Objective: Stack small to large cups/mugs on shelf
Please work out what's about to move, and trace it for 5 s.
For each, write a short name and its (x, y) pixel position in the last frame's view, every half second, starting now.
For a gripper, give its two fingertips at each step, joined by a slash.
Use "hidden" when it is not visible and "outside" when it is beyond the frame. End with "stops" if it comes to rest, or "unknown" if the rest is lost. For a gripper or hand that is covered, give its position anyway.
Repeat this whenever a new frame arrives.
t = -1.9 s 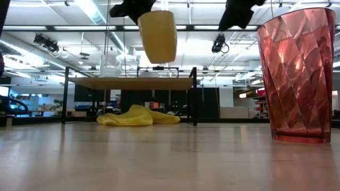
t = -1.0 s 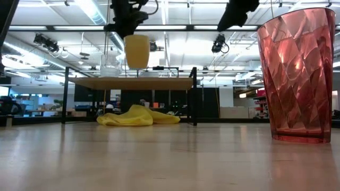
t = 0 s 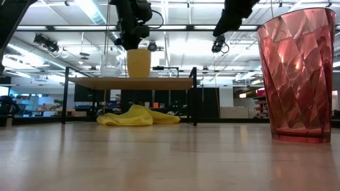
robot's left gripper: (135, 60)/(135, 60) (136, 60)/(137, 60) (137, 60)/(138, 59) (137, 60)/(138, 59) (136, 59)/(139, 58) (133, 47)/(136, 46) (136, 28)/(138, 26) (138, 5)/(141, 2) outside (145, 46)/(147, 47) (149, 49)/(150, 50)
robot's right gripper: (215, 34)/(214, 36) (214, 35)/(214, 37) (214, 35)/(214, 38) (214, 35)/(214, 38) (214, 35)/(214, 38) (214, 35)/(214, 38) (223, 30)/(223, 33) (254, 11)/(254, 17) (281, 1)/(280, 9) (309, 19)/(306, 27) (294, 35)/(292, 42)

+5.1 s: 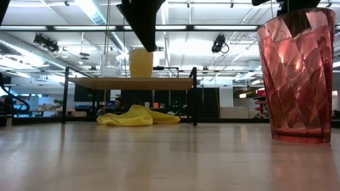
red translucent tumbler: (299, 74) (299, 74) (298, 75) (286, 78) (250, 64) (218, 53) (216, 64) (205, 60) (193, 53) (178, 66) (162, 80)
robot's left gripper: (149, 49)/(150, 50) (149, 49)/(150, 50) (148, 49)/(150, 50) (147, 48)/(149, 49) (149, 50)/(151, 51) (154, 56)/(155, 58) (157, 49)/(157, 50) (108, 53)/(108, 53) (86, 63)/(86, 63) (95, 65)/(95, 65) (94, 65)/(95, 65)
robot's right gripper: (292, 38)/(291, 44) (293, 49)/(291, 54) (288, 54)/(288, 55) (278, 58)/(278, 59) (248, 47)/(248, 47) (221, 35)/(221, 36) (219, 54)/(219, 54) (209, 46)/(209, 46) (200, 41)/(201, 42) (185, 61)/(185, 61) (167, 64)/(167, 65)

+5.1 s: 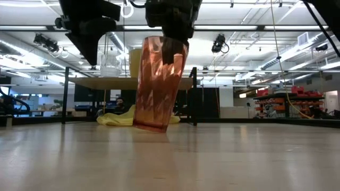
robot's left gripper: (94, 65)/(95, 65) (96, 66)/(96, 66) (96, 66)/(97, 66) (95, 65)/(96, 66) (94, 65)/(95, 66) (102, 55)/(104, 55) (138, 45)/(140, 42) (139, 61)/(143, 57) (141, 62)/(146, 57) (142, 61)/(148, 55) (141, 71)/(146, 66)
robot's right gripper: (165, 64)/(165, 65) (164, 66)/(164, 66) (161, 63)/(162, 65) (161, 59)/(163, 62) (181, 4)/(182, 10) (233, 7)/(233, 12) (270, 80)/(269, 82) (261, 85)/(261, 87) stops

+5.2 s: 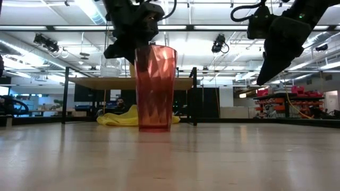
red translucent tumbler: (155, 87) (168, 52) (177, 26) (171, 42) (168, 52) (169, 52) stops
robot's left gripper: (144, 71)/(148, 67) (163, 50)/(164, 49) (168, 16)/(169, 16) (162, 38)/(162, 38) (161, 41)/(161, 40) (162, 41)/(163, 41) (162, 42)/(163, 42) (163, 45)/(164, 45) (163, 46)/(164, 45) (165, 45)/(166, 44) (167, 44)/(168, 43)
robot's right gripper: (258, 83)/(258, 85) (258, 83)/(258, 85) (257, 83)/(257, 84) (251, 84)/(251, 85) (244, 86)/(244, 87) (227, 78)/(228, 78) (196, 45)/(197, 45) (184, 63)/(184, 63) (180, 64)/(180, 64) stops

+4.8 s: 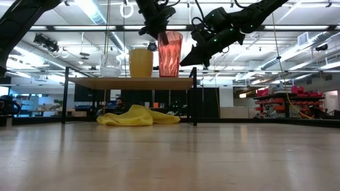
robot's left gripper: (165, 45)/(167, 43) (166, 44)/(168, 43) (166, 44)/(168, 43) (161, 39)/(163, 38) (149, 17)/(151, 15) outside outside outside outside outside (85, 18)/(81, 13)
robot's right gripper: (180, 64)/(180, 64) (184, 68)/(184, 68) (184, 68)/(184, 68) (187, 65)/(187, 65) (198, 44)/(198, 44) outside outside outside outside outside outside

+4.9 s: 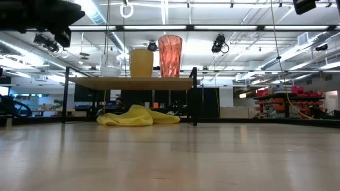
robot's left gripper: (85, 14)/(82, 8) (85, 25)/(81, 21) (81, 14)/(76, 9) (81, 28)/(77, 22) (83, 39)/(79, 34) (83, 41)/(78, 37) stops

